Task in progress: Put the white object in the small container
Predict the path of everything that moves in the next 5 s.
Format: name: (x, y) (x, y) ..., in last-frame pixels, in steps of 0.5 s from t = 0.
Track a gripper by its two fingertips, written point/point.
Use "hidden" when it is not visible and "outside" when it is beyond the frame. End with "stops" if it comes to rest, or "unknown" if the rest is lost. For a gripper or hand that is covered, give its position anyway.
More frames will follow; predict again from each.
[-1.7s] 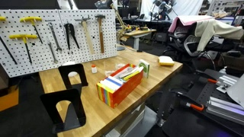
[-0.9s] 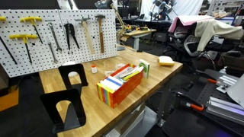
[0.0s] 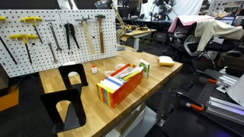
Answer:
gripper: (160, 5)/(146, 3) (158, 6)/(144, 4) (145, 18)/(132, 19) (132, 27)/(119, 29) (131, 27)/(117, 29) (112, 35)/(100, 38) (105, 45)/(93, 49) (104, 45)/(93, 49) (99, 45)/(87, 49) (97, 51)/(86, 56) (99, 59)/(88, 64)

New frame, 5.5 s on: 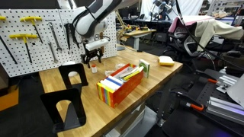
small white bottle with orange cap: (94, 69) (95, 68) (95, 67) (93, 61) (88, 49) (87, 43) (92, 42) (100, 45) (106, 50) (112, 56) (113, 63)
gripper: (100, 63)/(90, 68) (100, 68)/(92, 71) (97, 66)/(93, 68) (95, 61)/(91, 63) (89, 46)/(85, 47) (89, 42)/(84, 43) (93, 41)/(89, 42) (105, 44)/(100, 46) (117, 53)/(113, 54) (118, 58)/(113, 59) (113, 57)/(108, 59)

